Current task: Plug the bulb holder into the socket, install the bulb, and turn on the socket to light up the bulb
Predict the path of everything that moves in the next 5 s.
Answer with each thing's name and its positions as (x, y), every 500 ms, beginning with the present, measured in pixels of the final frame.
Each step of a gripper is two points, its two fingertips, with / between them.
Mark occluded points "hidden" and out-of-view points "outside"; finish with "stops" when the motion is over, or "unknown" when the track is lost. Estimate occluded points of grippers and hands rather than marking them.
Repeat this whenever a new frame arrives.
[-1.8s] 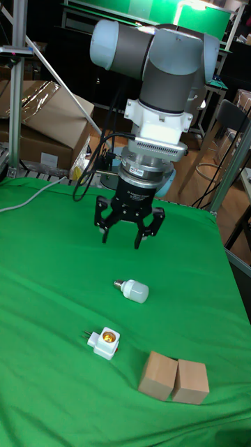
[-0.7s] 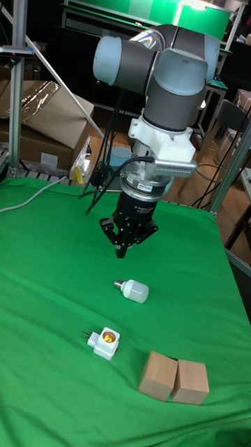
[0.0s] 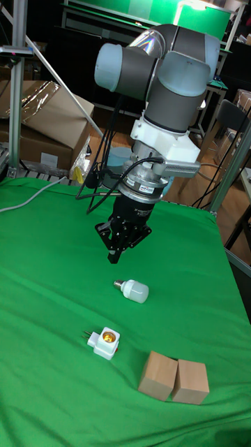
black robot gripper: (112, 263)/(115, 262) (115, 266)/(118, 265) (117, 267)/(121, 266) (120, 266)/(124, 265) (121, 272)/(126, 269) (115, 303)/(127, 295) (112, 326)/(128, 313) (113, 339)/(126, 322) (114, 352)/(125, 331) (113, 358)/(123, 335) (109, 360)/(119, 337)

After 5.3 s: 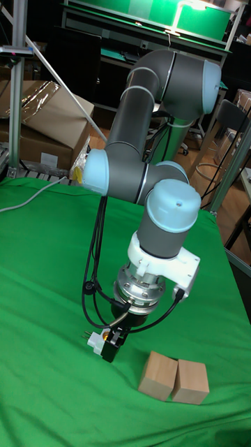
white bulb holder: (104, 343) (104, 343) (104, 343) (105, 341) (106, 338) (106, 334) (106, 331) (105, 329) (104, 332) (103, 334) (102, 336)
wooden block: (158, 376) (158, 376) (158, 376) (158, 376) (158, 374) (156, 371) (154, 367) (153, 365) stops
wooden block: (191, 382) (191, 382) (191, 382) (191, 382) (190, 381) (188, 377) (186, 374) (184, 372) stops
black robot gripper: (107, 361)/(117, 338) (105, 361)/(115, 338) (103, 361)/(113, 339) (104, 357)/(111, 341) (104, 354)/(110, 340) (104, 350)/(110, 337) (104, 347)/(110, 333) (104, 345)/(110, 332) (104, 347)/(110, 332) (104, 346)/(110, 331) (104, 346)/(110, 329)

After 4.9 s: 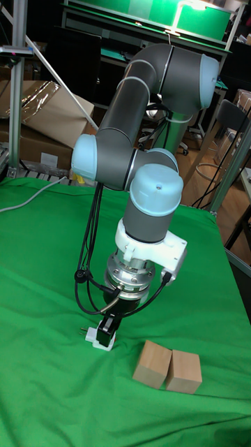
white bulb holder: (102, 336) (101, 336) (101, 337) (101, 337) (101, 337) (101, 337) (102, 334) (105, 328) (106, 323) (107, 317) (107, 315)
black robot gripper: (104, 346)/(110, 329) (102, 348)/(109, 330) (100, 351)/(108, 332) (99, 352)/(107, 332) (98, 353)/(107, 332) (98, 352)/(106, 332) (99, 348)/(107, 331) (102, 343)/(108, 328) (104, 337)/(110, 324) (106, 331)/(111, 318) (105, 330)/(110, 317)

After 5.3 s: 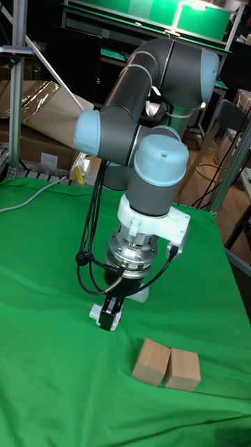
white bulb holder: (107, 315) (104, 321) (101, 329) (98, 336) (98, 334) (98, 334) (97, 334) (97, 333) (97, 332) (98, 331) (102, 324)
black robot gripper: (105, 329)/(110, 316) (105, 334)/(110, 319) (104, 341)/(111, 323) (103, 346)/(111, 326) (100, 348)/(108, 327) (98, 349)/(106, 328) (96, 350)/(105, 329) (95, 349)/(103, 330) (95, 346)/(102, 330) (95, 344)/(101, 331) (100, 337)/(106, 325)

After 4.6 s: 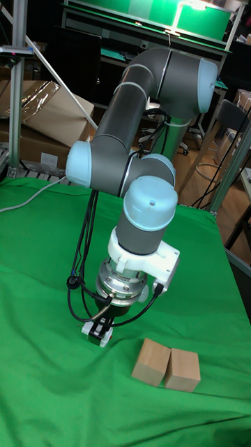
white bulb holder: (98, 331) (104, 323) (98, 318) (91, 315) (81, 312) (63, 304) (48, 293) (37, 286) (21, 280) (9, 276) hidden
black robot gripper: (95, 344)/(101, 331) (101, 336)/(107, 323) (96, 331)/(101, 319) (89, 328)/(93, 315) (79, 324)/(84, 311) (61, 316)/(66, 303) (46, 305)/(52, 293) (34, 299)/(40, 286) (19, 293)/(25, 281) (7, 288)/(13, 276) outside

